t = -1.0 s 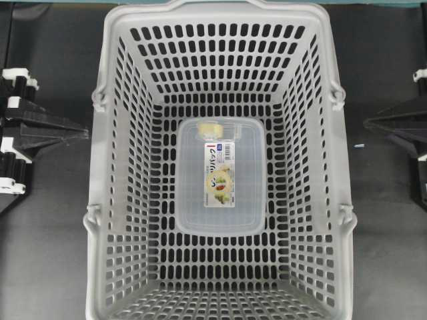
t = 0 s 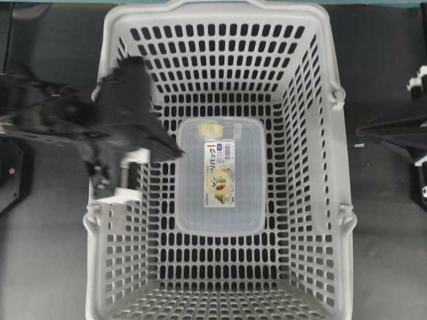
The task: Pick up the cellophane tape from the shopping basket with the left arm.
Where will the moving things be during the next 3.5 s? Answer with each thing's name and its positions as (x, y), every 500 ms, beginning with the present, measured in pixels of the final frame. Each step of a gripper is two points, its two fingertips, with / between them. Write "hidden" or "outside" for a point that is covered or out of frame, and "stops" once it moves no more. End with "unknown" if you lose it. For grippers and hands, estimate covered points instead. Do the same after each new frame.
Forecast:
yellowish cellophane tape roll: (219, 182) (219, 182) (219, 182) (220, 180) (222, 178) (224, 176) (221, 172) (219, 169)
robot's left gripper: (185, 151)/(185, 156) (211, 145)/(210, 190) (226, 156)/(224, 203) (227, 160)/(225, 205) (228, 170)/(226, 197) (235, 160)/(233, 193) (230, 150)/(229, 185) (229, 150)/(227, 185)
robot's right gripper: (378, 129)/(377, 119) (379, 142)/(376, 106) (379, 145)/(375, 103) stops

